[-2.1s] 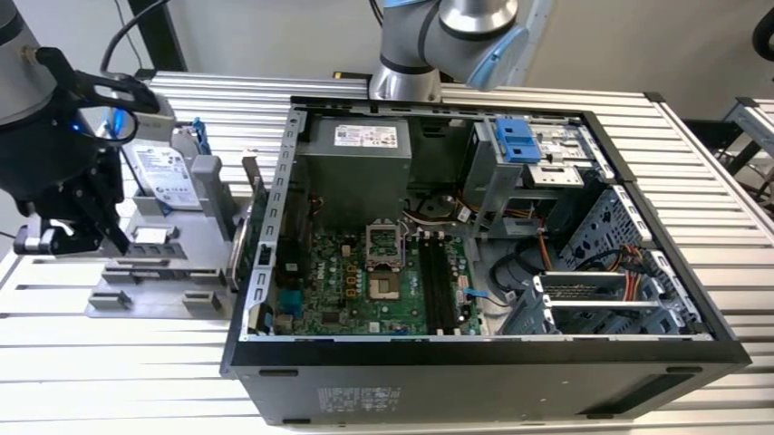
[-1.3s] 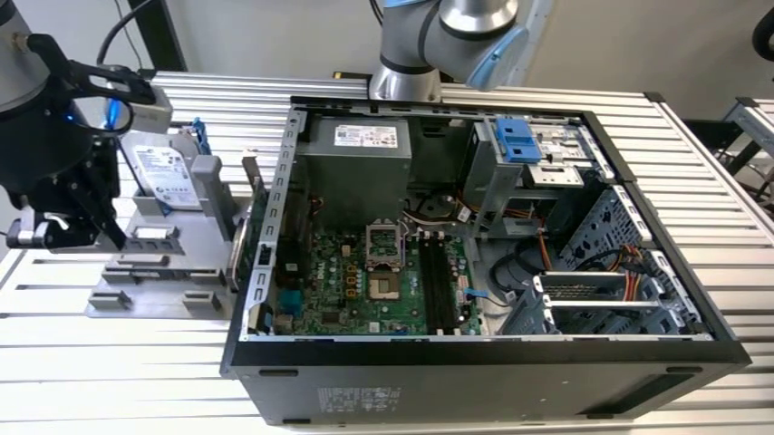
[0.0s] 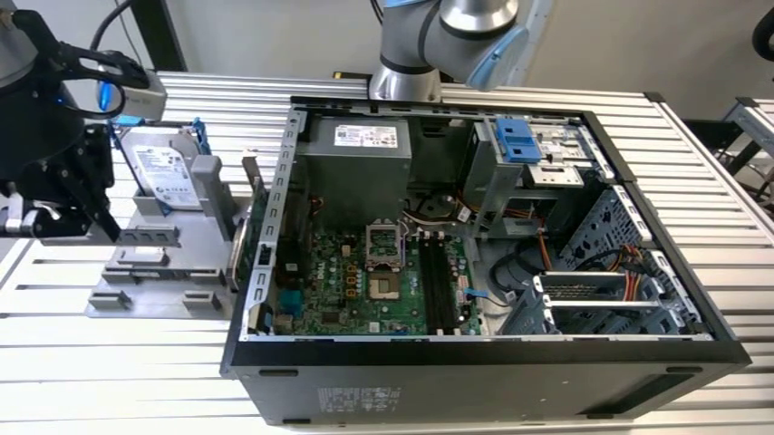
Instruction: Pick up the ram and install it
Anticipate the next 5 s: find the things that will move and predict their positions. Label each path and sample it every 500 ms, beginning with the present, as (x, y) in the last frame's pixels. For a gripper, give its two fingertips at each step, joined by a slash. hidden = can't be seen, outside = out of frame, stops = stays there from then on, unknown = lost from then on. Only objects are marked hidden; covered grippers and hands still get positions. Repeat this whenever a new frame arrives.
RAM stick: (109, 237) (106, 233) (101, 228) (96, 222) (91, 216) (86, 208) (79, 199) (71, 188) (65, 179) (65, 175) (76, 175)
gripper: (107, 237)/(107, 237) (104, 233)/(104, 233) (100, 228)/(100, 228) (96, 222)/(96, 222) (91, 215)/(91, 215) (86, 208)/(86, 208) (79, 198)/(79, 198) (70, 187)/(70, 187) (62, 175)/(62, 175) (60, 172)/(60, 172) (75, 172)/(75, 172)

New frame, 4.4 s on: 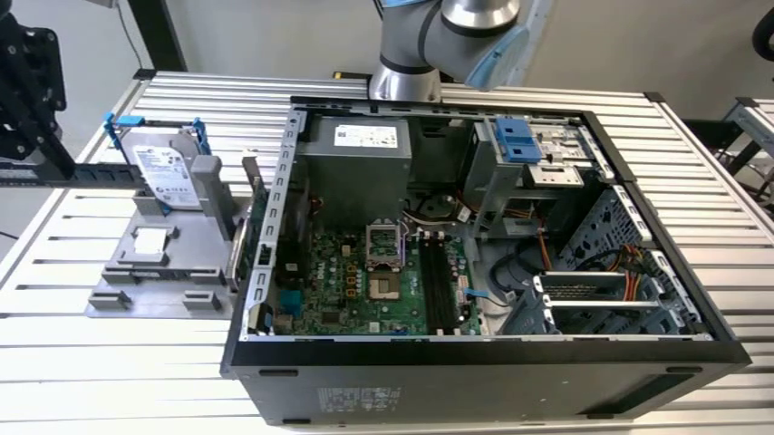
RAM stick: (63, 175) (74, 175) (88, 175) (100, 175) (114, 175) (127, 175) (140, 176) (153, 176) (166, 176) (182, 176) (197, 176)
gripper: (60, 173)/(60, 173) (71, 172)/(71, 172) (86, 173)/(86, 173) (100, 173)/(100, 173) (114, 173)/(114, 173) (129, 173)/(129, 173) (143, 174)/(143, 174) (157, 174)/(157, 174) (171, 174)/(171, 174) (186, 175)/(186, 175) (201, 175)/(201, 175)

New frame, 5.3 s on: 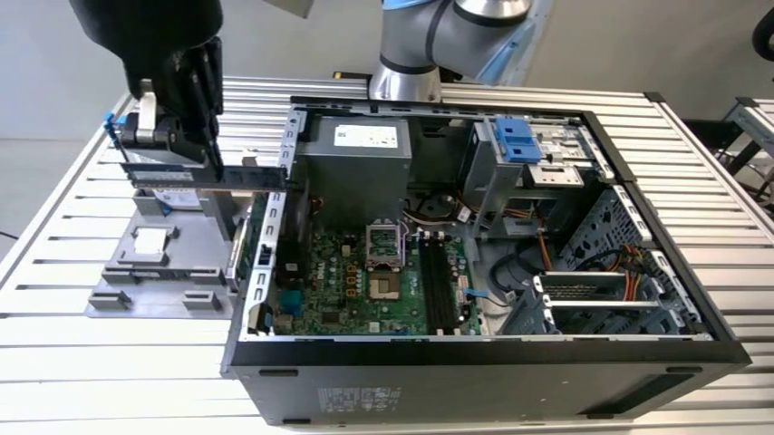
RAM stick: (206, 176) (219, 177) (234, 178) (251, 178) (267, 178) (284, 178) (300, 178) (315, 178) (329, 178) (343, 178) (358, 178)
gripper: (210, 175)/(210, 175) (225, 175)/(225, 175) (239, 175)/(239, 175) (254, 176)/(254, 176) (268, 176)/(268, 176) (286, 176)/(286, 176) (303, 177)/(303, 177) (319, 177)/(319, 177) (334, 177)/(334, 177) (348, 177)/(348, 177) (362, 178)/(362, 178)

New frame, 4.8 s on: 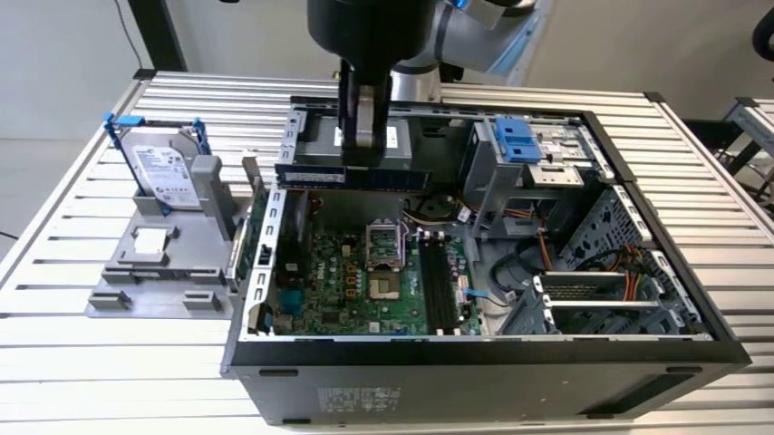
RAM stick: (352, 178) (367, 178) (381, 178) (396, 178) (411, 179) (426, 179) (442, 179) (457, 180) (473, 180) (487, 180) (490, 180)
gripper: (357, 177)/(357, 177) (371, 178)/(371, 178) (386, 178)/(386, 178) (400, 178)/(400, 178) (414, 178)/(414, 178) (432, 179)/(432, 179) (450, 179)/(450, 179) (464, 179)/(464, 179) (477, 179)/(477, 179) (489, 180)/(489, 180) (494, 180)/(494, 180)

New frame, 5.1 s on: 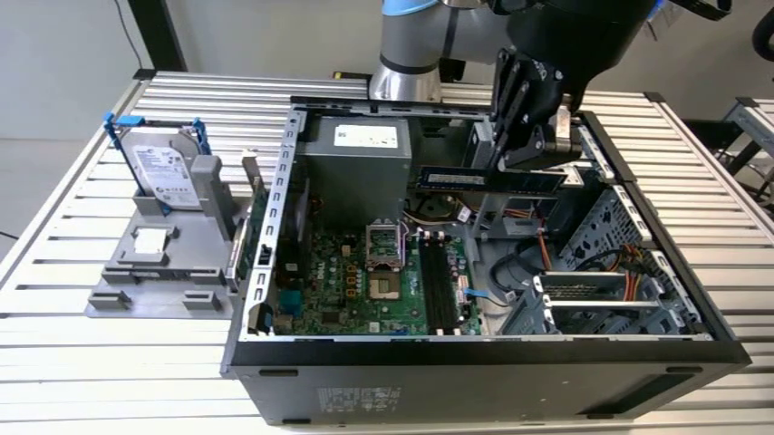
RAM stick: (491, 180) (492, 180) (492, 179) (492, 175) (491, 168) (491, 163) stops
gripper: (494, 180)/(494, 180) (494, 180)/(494, 180) (495, 179)/(495, 179) (495, 175)/(495, 175) (493, 167)/(493, 167) (492, 161)/(492, 161) stops

